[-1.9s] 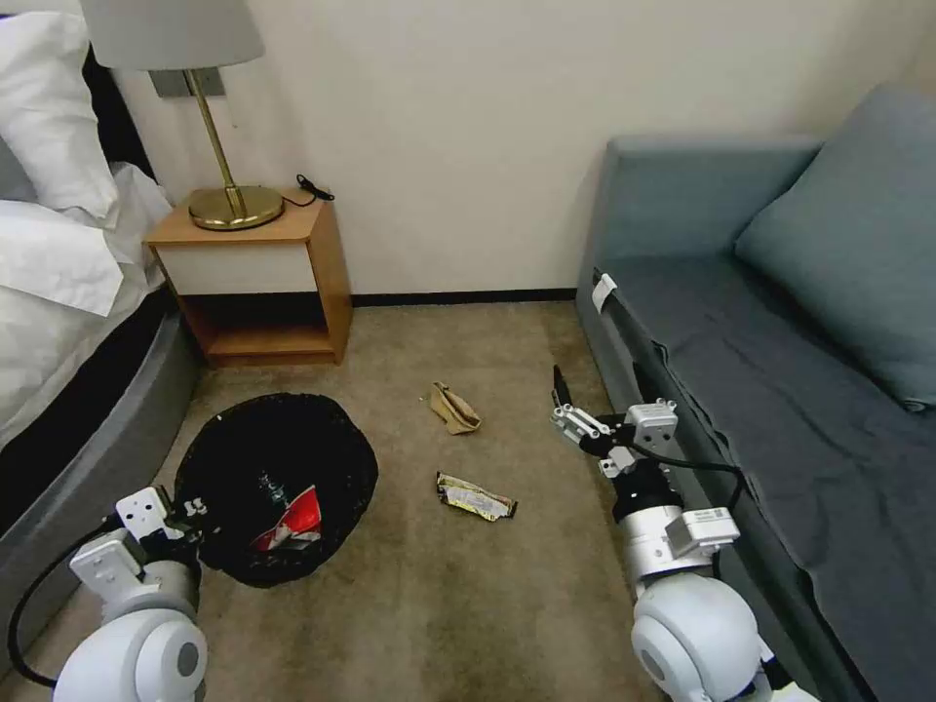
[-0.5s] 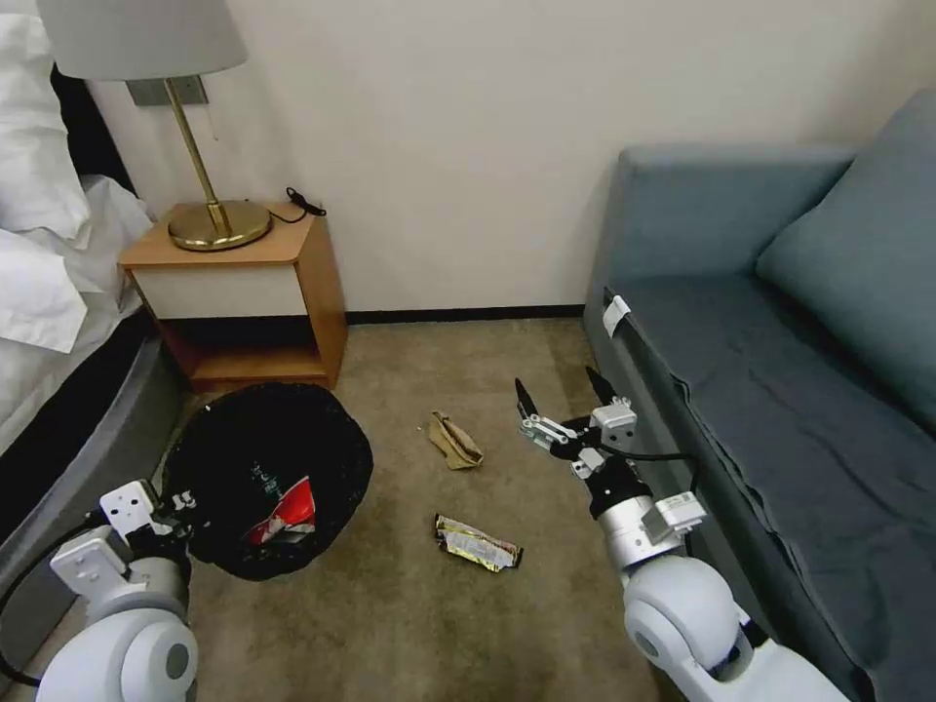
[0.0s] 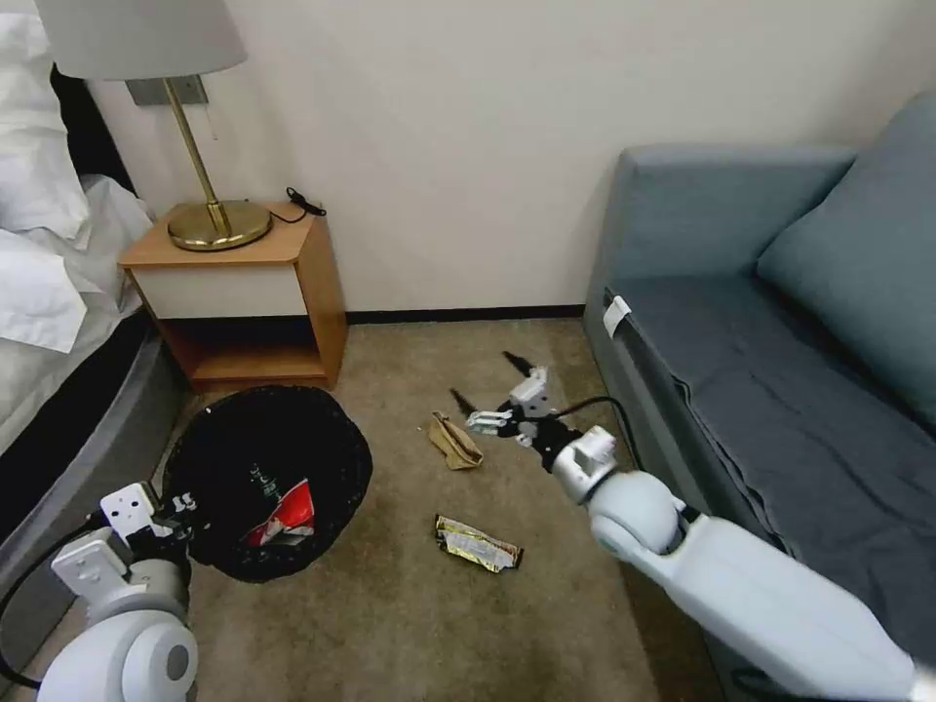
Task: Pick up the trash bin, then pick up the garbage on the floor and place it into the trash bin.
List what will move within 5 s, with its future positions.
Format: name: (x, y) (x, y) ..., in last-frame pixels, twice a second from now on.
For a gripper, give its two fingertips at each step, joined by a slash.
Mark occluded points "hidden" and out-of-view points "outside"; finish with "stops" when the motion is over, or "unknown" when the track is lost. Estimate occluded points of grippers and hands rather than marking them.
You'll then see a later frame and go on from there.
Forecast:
yellow snack wrapper: (478, 544) (478, 544) (478, 544) (478, 544) (478, 544) (478, 543) (478, 543) (478, 541) (477, 535) (469, 529) (474, 505)
robot's right gripper: (530, 356)/(473, 386) (465, 444)/(445, 492) (487, 487)/(478, 534) (456, 505)/(449, 553) (473, 506)/(466, 553) (482, 504)/(475, 549) (472, 504)/(464, 550) (478, 510)/(470, 556) (479, 521)/(474, 552) (477, 534)/(475, 543) (473, 532)/(473, 533)

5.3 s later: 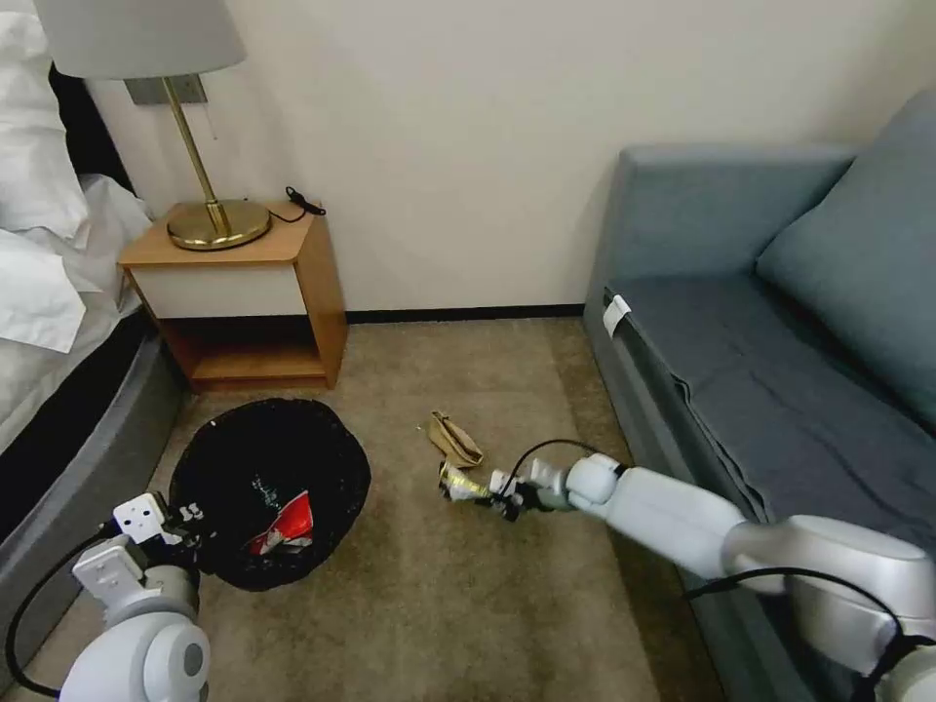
trash bin with black liner: (271, 494) (275, 499) (288, 500) (291, 497) (292, 496) (292, 494) (292, 496) (287, 496) (279, 494) stops
yellow snack wrapper: (477, 490) (467, 401) (352, 367) (253, 439) (268, 456) (283, 475) (300, 512) (295, 512) (290, 510) stops
robot's left gripper: (185, 499)/(188, 498) (190, 501)/(192, 500) (203, 500)/(205, 499) (208, 498)/(210, 497) (204, 495)/(206, 494) (210, 494)/(212, 493) (207, 496)/(210, 495) (199, 498)/(202, 497) (192, 497)/(195, 496) stops
robot's right gripper: (480, 500)/(480, 500) (463, 411)/(463, 411) (353, 393)/(352, 393) (265, 467)/(265, 467) (277, 463)/(266, 476) (296, 442)/(260, 487) (346, 345)/(290, 392) (516, 288)/(451, 312) (638, 301)/(562, 309) (630, 356)/(553, 358) (615, 359)/(540, 366)

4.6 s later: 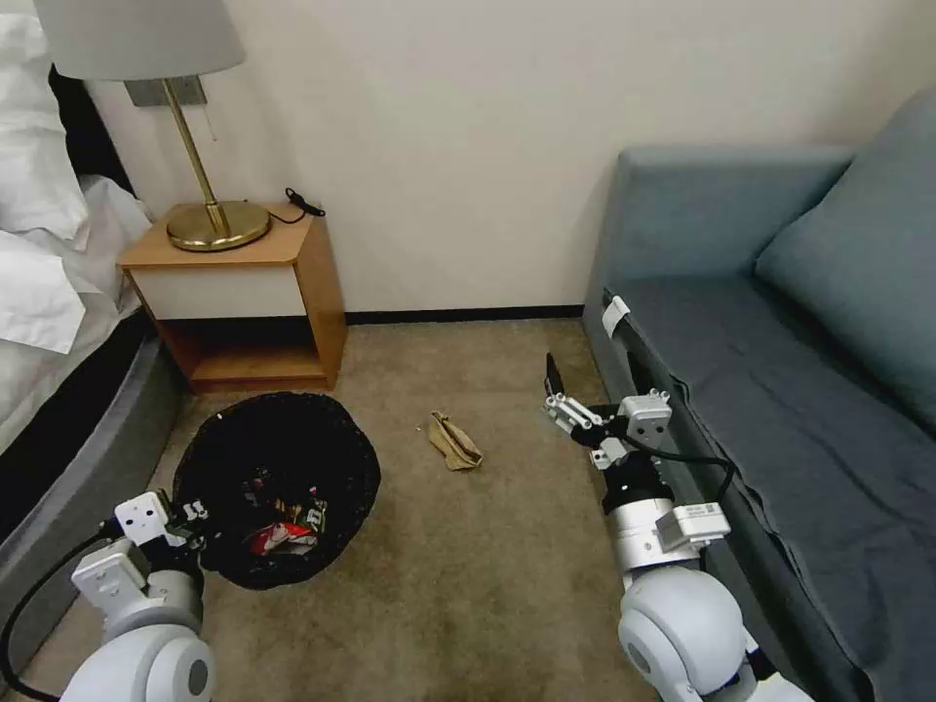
yellow snack wrapper: (288, 506) (287, 506) (288, 505) (282, 503) (276, 499) (272, 499) (271, 500) stops
crumpled brown paper bag: (455, 442) (453, 446) (450, 494) (449, 521) (449, 521) (449, 521) (449, 521) (449, 521) (449, 520) (448, 516) (448, 508)
robot's right gripper: (627, 359)/(550, 363) (615, 358)/(540, 365) (618, 359)/(542, 366) (592, 354)/(520, 367) (526, 359)/(466, 380) (465, 416)/(422, 443) (435, 465)/(402, 499) (457, 488)/(431, 525) (465, 499)/(440, 538) (473, 505)/(454, 534) (463, 516)/(457, 526)

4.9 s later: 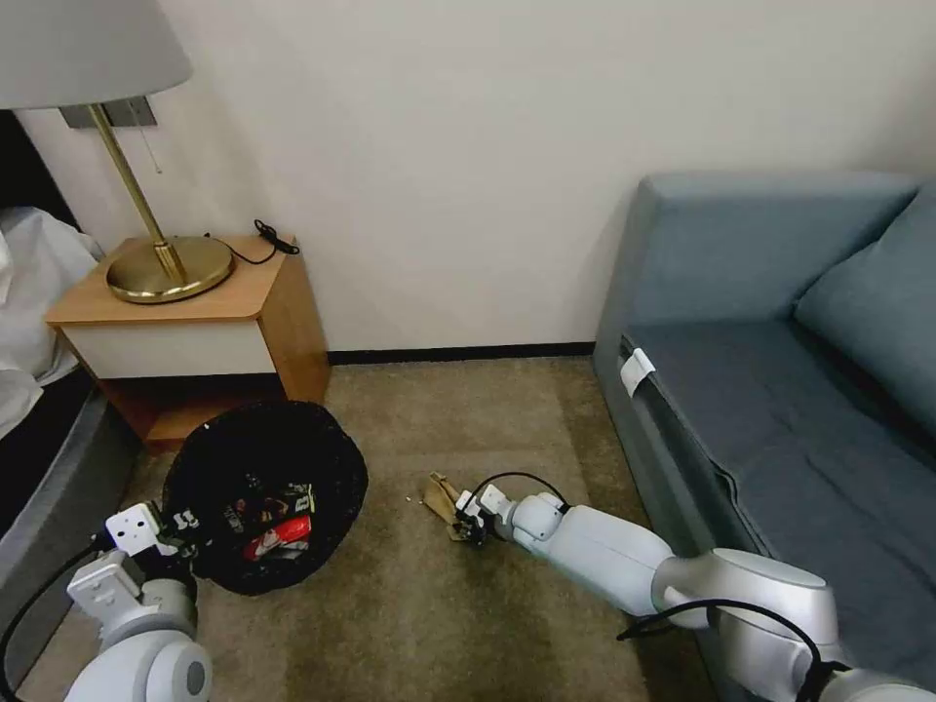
trash bin with black liner: (266, 499) (266, 497) (269, 496) (278, 498) (286, 501) (294, 501) (295, 499) (300, 502) (309, 517) (314, 538) (314, 540)
yellow snack wrapper: (272, 507) (272, 507) (275, 506) (282, 508) (290, 511) (297, 511) (298, 510) (306, 516) (314, 524) hidden hidden
crumpled brown paper bag: (449, 509) (444, 503) (448, 452) (434, 374) (344, 408) (294, 444) (287, 465) (304, 491) (322, 528) (328, 548) (328, 548)
robot's left gripper: (178, 504)/(180, 503) (178, 504)/(180, 502) (182, 503)/(184, 502) (192, 502)/(194, 501) (207, 505)/(209, 504) (213, 502)/(215, 501) (213, 501)/(215, 500) (214, 502)/(216, 501) (244, 533)/(246, 531) (248, 560)/(249, 558) (222, 530)/(249, 514)
robot's right gripper: (465, 515)/(457, 527) (456, 520)/(456, 520) (464, 469)/(464, 470) (455, 374)/(454, 374) (348, 411)/(347, 411) (298, 474)/(297, 475) (311, 472)/(303, 480) (324, 454)/(289, 488) (380, 386)/(329, 424) (441, 385)/(391, 416) (464, 379)/(413, 406)

